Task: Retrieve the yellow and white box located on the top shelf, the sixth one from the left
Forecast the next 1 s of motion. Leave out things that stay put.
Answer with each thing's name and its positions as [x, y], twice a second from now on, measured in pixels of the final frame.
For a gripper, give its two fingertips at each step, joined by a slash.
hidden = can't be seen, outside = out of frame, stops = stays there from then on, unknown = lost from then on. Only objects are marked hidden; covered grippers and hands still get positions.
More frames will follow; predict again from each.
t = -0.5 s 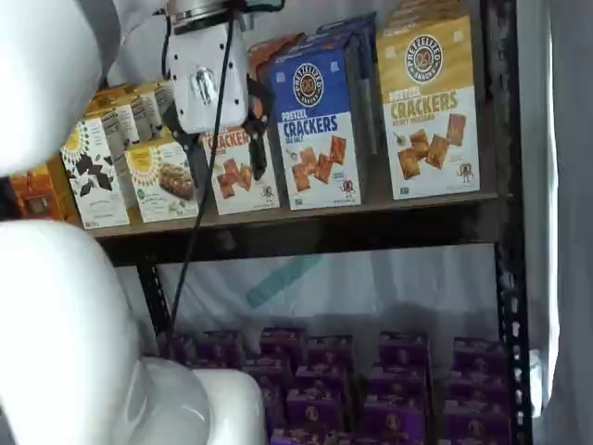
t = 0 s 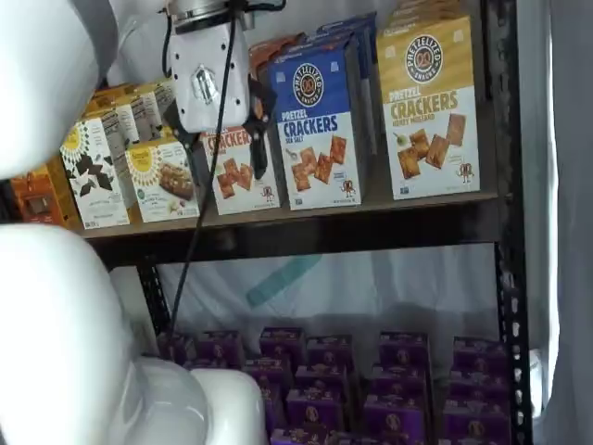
gripper: [205, 179]/[259, 174] [247, 165]/[300, 154] [303, 136]/[358, 123]

